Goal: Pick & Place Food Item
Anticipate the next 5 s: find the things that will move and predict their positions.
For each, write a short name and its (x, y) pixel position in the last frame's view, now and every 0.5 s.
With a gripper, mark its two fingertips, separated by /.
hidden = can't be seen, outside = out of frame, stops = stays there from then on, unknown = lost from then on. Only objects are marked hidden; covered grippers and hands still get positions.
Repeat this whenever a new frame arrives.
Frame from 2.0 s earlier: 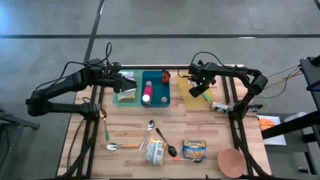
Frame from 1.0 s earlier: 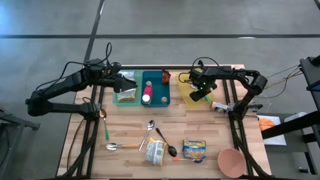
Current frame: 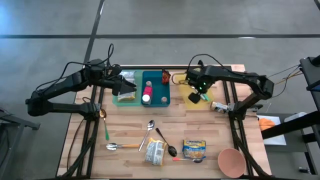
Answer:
white canister with brown lid: (219, 107) (219, 107) (219, 107) (220, 108) (220, 108) (218, 110) (211, 110) (202, 110) (190, 108) (179, 106) (176, 106)
robot's left gripper: (136, 86)/(137, 90) (136, 86)/(136, 92) (136, 86)/(136, 92) (136, 87)/(136, 92) (136, 87)/(136, 92) (136, 87)/(136, 92) (136, 87)/(136, 92) (136, 91)/(140, 90) (153, 96)/(158, 93) (159, 102)/(165, 101) (162, 106)/(169, 105)
robot's right gripper: (195, 99)/(201, 93) (208, 109)/(213, 101) (216, 111)/(220, 102) (218, 113)/(222, 104) (220, 115)/(222, 106) (218, 117)/(221, 110) (211, 119)/(214, 111) (204, 123)/(207, 116) (185, 114)/(189, 106) (174, 112)/(177, 104) (172, 111)/(175, 103)

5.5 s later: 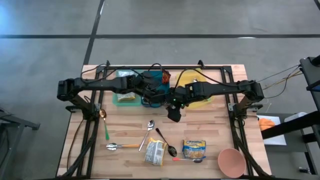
white canister with brown lid: (174, 105) (172, 105) (171, 104) (168, 102) (160, 98) (157, 92) (156, 90) (156, 94) (157, 96) stops
robot's left gripper: (163, 103)/(170, 103) (163, 107)/(170, 107) (164, 107)/(169, 107) (163, 102)/(166, 103) (156, 97)/(161, 100) (151, 85)/(156, 91) (152, 88)/(155, 95) (152, 92)/(155, 101) (153, 94)/(155, 103) (153, 95)/(155, 104) (155, 96)/(156, 105)
robot's right gripper: (169, 112)/(172, 103) (166, 111)/(169, 103) (166, 111)/(169, 103) (169, 112)/(173, 101) (182, 112)/(187, 104) (185, 116)/(189, 109) (188, 113)/(192, 107) stops

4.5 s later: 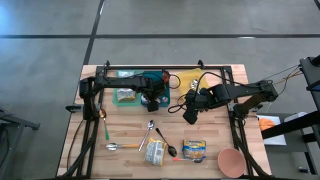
robot's left gripper: (153, 95)/(155, 104) (155, 96)/(156, 105) (154, 95)/(156, 107) (155, 94)/(156, 105) (152, 92)/(153, 102) (152, 86)/(155, 97) (142, 85)/(148, 95) (126, 99)/(135, 104) (119, 111)/(129, 112) (112, 119)/(124, 120) (108, 124)/(120, 124)
robot's right gripper: (187, 111)/(192, 105) (187, 111)/(192, 105) (187, 111)/(192, 105) (187, 111)/(192, 105) (187, 111)/(191, 104) (187, 111)/(191, 104) (183, 110)/(188, 104) (185, 103)/(190, 95) (198, 101)/(201, 94) (196, 106)/(200, 100) (197, 107)/(200, 100)

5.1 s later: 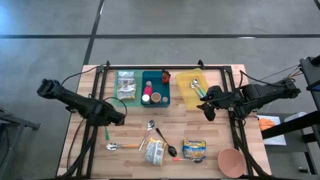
gold spoon with green handle: (105, 124) (105, 124) (105, 124) (106, 124) (107, 123) (113, 121) (114, 121) stops
robot's left gripper: (105, 125)/(117, 125) (105, 128)/(116, 128) (104, 129)/(115, 129) (106, 131)/(116, 131) (108, 131)/(117, 131) (113, 130)/(115, 130) (115, 130)/(115, 130) (116, 130)/(118, 130) (115, 128)/(122, 126) (114, 119)/(121, 118) (115, 117)/(118, 116)

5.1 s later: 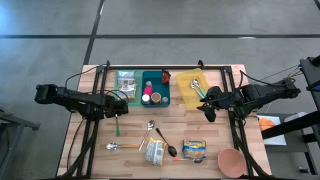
gold spoon with green handle: (117, 120) (119, 123) (119, 123) (126, 117) (134, 111) (142, 104) (153, 98) (157, 99) (159, 100) stops
robot's left gripper: (115, 117)/(118, 117) (118, 121)/(121, 121) (118, 121)/(121, 120) (120, 119)/(120, 119) (125, 116)/(125, 116) (145, 99)/(146, 99) (154, 95)/(154, 95) (159, 98)/(159, 98) (160, 97)/(160, 97) stops
robot's right gripper: (197, 108)/(200, 102) (197, 109)/(199, 102) (197, 109)/(199, 102) (197, 109)/(199, 103) (197, 109)/(200, 102) (183, 104)/(187, 99) (169, 107)/(170, 102) (161, 108)/(162, 102) (159, 106)/(160, 99) (159, 105)/(159, 101) (159, 103)/(159, 103)

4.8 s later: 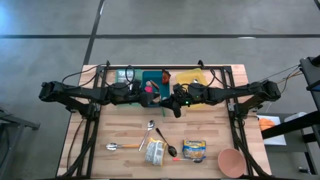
gold spoon with green handle: (159, 98) (160, 98) (162, 94) (173, 91) (184, 87) (189, 84) (193, 88) stops
robot's left gripper: (160, 96)/(160, 96) (159, 95)/(160, 95) (160, 100)/(161, 100) (159, 104)/(160, 105) (158, 107)/(160, 109) (157, 109)/(159, 110) (153, 114)/(155, 115) (152, 112)/(155, 114) (152, 113)/(154, 114) (150, 113)/(153, 115) (144, 121)/(149, 123)
robot's right gripper: (159, 103)/(159, 102) (159, 103)/(159, 103) (161, 100)/(161, 100) (177, 91)/(177, 91) (190, 90)/(190, 90) (189, 89)/(189, 89) (193, 92)/(193, 92) (194, 94)/(195, 94) (194, 94)/(194, 94) (192, 96)/(196, 92) (193, 91)/(199, 87)

